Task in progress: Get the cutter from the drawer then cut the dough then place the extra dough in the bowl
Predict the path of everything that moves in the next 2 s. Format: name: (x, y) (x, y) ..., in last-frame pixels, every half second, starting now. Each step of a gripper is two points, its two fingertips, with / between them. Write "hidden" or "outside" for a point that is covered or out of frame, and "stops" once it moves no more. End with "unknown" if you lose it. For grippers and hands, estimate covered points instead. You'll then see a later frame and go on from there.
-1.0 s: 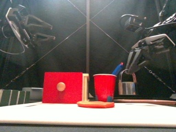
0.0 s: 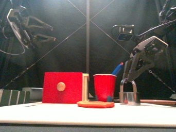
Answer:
left gripper: (53, 29)/(55, 39) (61, 35)/(62, 44) (73, 52)/(69, 56) (78, 70)/(72, 72) (81, 79)/(74, 80)
right gripper: (129, 81)/(124, 81) (116, 72)/(114, 72) (101, 66)/(99, 65) (90, 71)/(88, 70) (71, 79)/(69, 77)

